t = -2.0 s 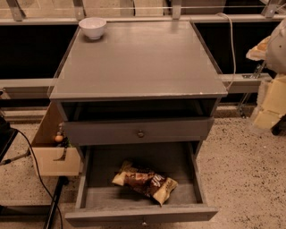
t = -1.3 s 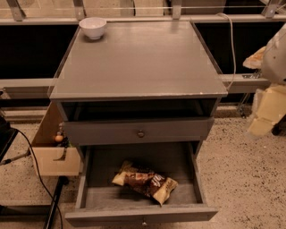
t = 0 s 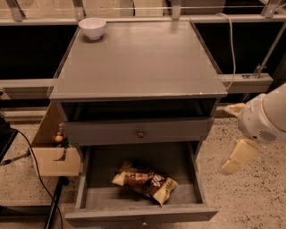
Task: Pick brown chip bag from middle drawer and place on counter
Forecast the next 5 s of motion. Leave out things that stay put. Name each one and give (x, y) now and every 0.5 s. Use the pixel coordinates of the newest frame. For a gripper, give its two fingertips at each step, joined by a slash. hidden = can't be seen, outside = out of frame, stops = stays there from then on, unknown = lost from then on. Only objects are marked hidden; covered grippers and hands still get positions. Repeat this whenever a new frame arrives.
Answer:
robot gripper: (225, 109)/(220, 172) (215, 122)/(211, 181) (214, 128)/(210, 186) (206, 140)/(199, 197) (199, 148)/(191, 202) (191, 153)/(186, 205) (183, 158)/(181, 208) (177, 155)/(174, 205) (171, 154)/(168, 201) (167, 155)/(163, 199) (162, 157)/(157, 200)

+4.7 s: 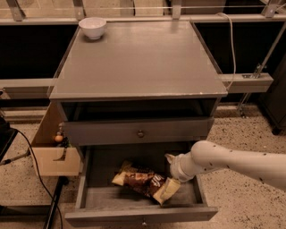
brown chip bag: (145, 182) (145, 182) (145, 182) (145, 182) (145, 182) (145, 182) (145, 182) (145, 181) (144, 181) (149, 181) (157, 180)
robot gripper: (165, 155)/(162, 199) (160, 158)/(155, 200) (155, 161)/(149, 202) (153, 162)/(146, 201) (153, 163)/(146, 201) (151, 169)/(145, 194) (150, 172)/(146, 190) (150, 173)/(146, 188) (150, 173)/(146, 187) (154, 171)/(152, 186) (164, 170)/(162, 186)

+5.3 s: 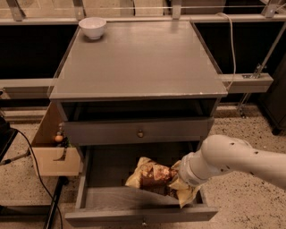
brown chip bag: (163, 180) (166, 174) (171, 164) (177, 154) (182, 144) (182, 133) (183, 114) (181, 87) (177, 68) (168, 65) (160, 63)
robot gripper: (171, 169)/(169, 186) (174, 162)/(172, 180) (180, 151)/(178, 170) (186, 139)/(184, 160) (193, 127)/(190, 150) (190, 114)/(188, 138) (191, 90)/(189, 118) (189, 61)/(187, 90) (186, 45)/(182, 72) (179, 46)/(174, 70) (172, 47)/(166, 68)

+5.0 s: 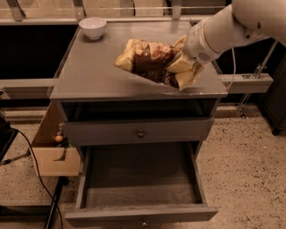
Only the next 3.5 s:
brown chip bag: (160, 63) (159, 62) (159, 61) (154, 61) (147, 62) (146, 64) stops
robot gripper: (172, 47)/(166, 68) (172, 47)/(165, 67) (171, 46)/(164, 66) (166, 48)/(160, 67) (159, 49)/(153, 67) (157, 51)/(151, 68) stops

